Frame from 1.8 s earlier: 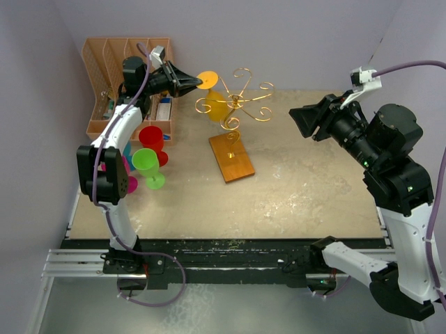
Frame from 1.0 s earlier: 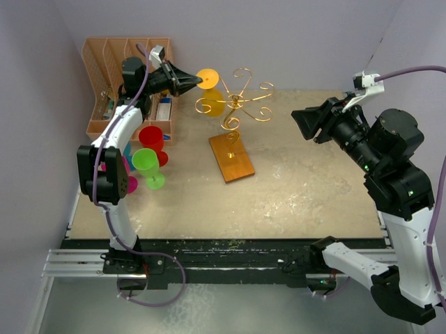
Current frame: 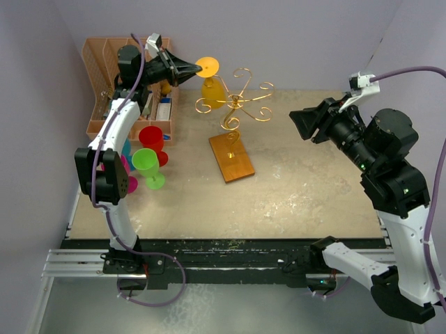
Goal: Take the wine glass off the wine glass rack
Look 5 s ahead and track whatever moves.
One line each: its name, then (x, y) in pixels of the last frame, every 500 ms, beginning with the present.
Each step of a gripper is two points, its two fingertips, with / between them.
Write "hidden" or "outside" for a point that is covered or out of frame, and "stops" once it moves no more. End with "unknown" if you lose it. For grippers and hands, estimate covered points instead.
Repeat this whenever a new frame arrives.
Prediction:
yellow wine glass: (211, 84) (215, 85) (217, 87) (219, 93) (209, 94) (186, 91) (177, 85) (180, 125) (183, 187) (186, 196) (187, 192)
gold wire rack with wooden base: (233, 131) (233, 131) (232, 130) (227, 129) stops
robot's left gripper: (200, 67)/(200, 67) (207, 68)/(207, 68) (209, 67)/(209, 67) (213, 68)/(213, 68) (198, 82)/(198, 82) (176, 83)/(176, 83) (164, 72)/(164, 72) (160, 122)/(160, 122) (145, 244)/(145, 244) (148, 236)/(148, 236) (149, 234)/(149, 234)
robot's right gripper: (292, 111)/(304, 108) (293, 112)/(305, 110) (293, 114)/(304, 111) (293, 114)/(304, 112) (291, 116)/(302, 113) (290, 115)/(301, 113) (289, 117)/(300, 114) (269, 138)/(276, 129) (256, 162)/(250, 143) (262, 188)/(245, 164) (244, 178)/(228, 158)

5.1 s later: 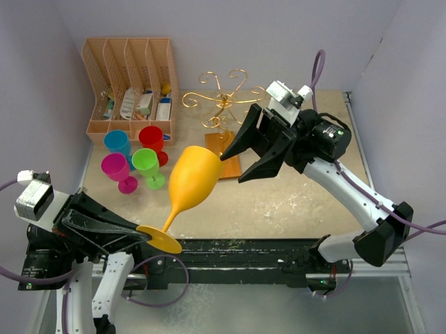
yellow wine glass: (187, 191) (190, 180) (195, 181) (211, 178) (173, 158) (151, 152) (163, 153) (170, 164) (175, 172) (176, 167) (173, 167)
green wine glass: (148, 167) (148, 167) (148, 167) (148, 167) (148, 167) (148, 167) (141, 161) stops
robot's left gripper: (150, 229)/(150, 229) (152, 209)/(152, 209) (159, 192)/(152, 211) (146, 165)/(154, 181) (94, 180)/(115, 170) (82, 196)/(104, 183) (83, 197)/(105, 184) (84, 197)/(106, 185) (88, 197)/(109, 185) (91, 198)/(112, 186) (93, 198)/(114, 186)
robot's right gripper: (238, 177)/(221, 158) (232, 181)/(216, 166) (227, 182)/(227, 182) (239, 182)/(239, 182) (188, 174)/(188, 174) (159, 161)/(159, 161) (174, 160)/(174, 160) (175, 175)/(175, 175) (175, 181)/(175, 181) (172, 172)/(172, 172) (171, 173)/(171, 173)

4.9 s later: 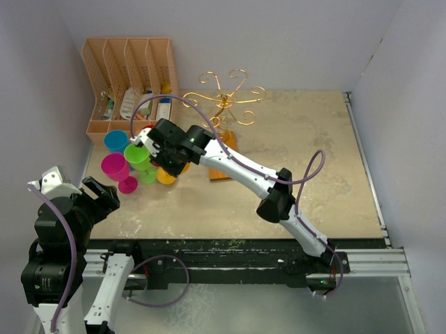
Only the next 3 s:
yellow wine glass: (173, 167) (171, 168) (166, 168) (161, 170) stops
robot's left gripper: (92, 198)/(114, 187) (93, 197)/(115, 186) (94, 197)/(115, 186) (94, 197)/(115, 186) (95, 196)/(117, 185) (132, 159)/(154, 159) (141, 158)/(162, 161)
robot's right gripper: (171, 172)/(171, 172) (171, 175)/(171, 175) (170, 177)/(173, 172) (165, 173)/(169, 167) (163, 151)/(168, 143) (242, 146)/(254, 139) (257, 191)/(275, 184)

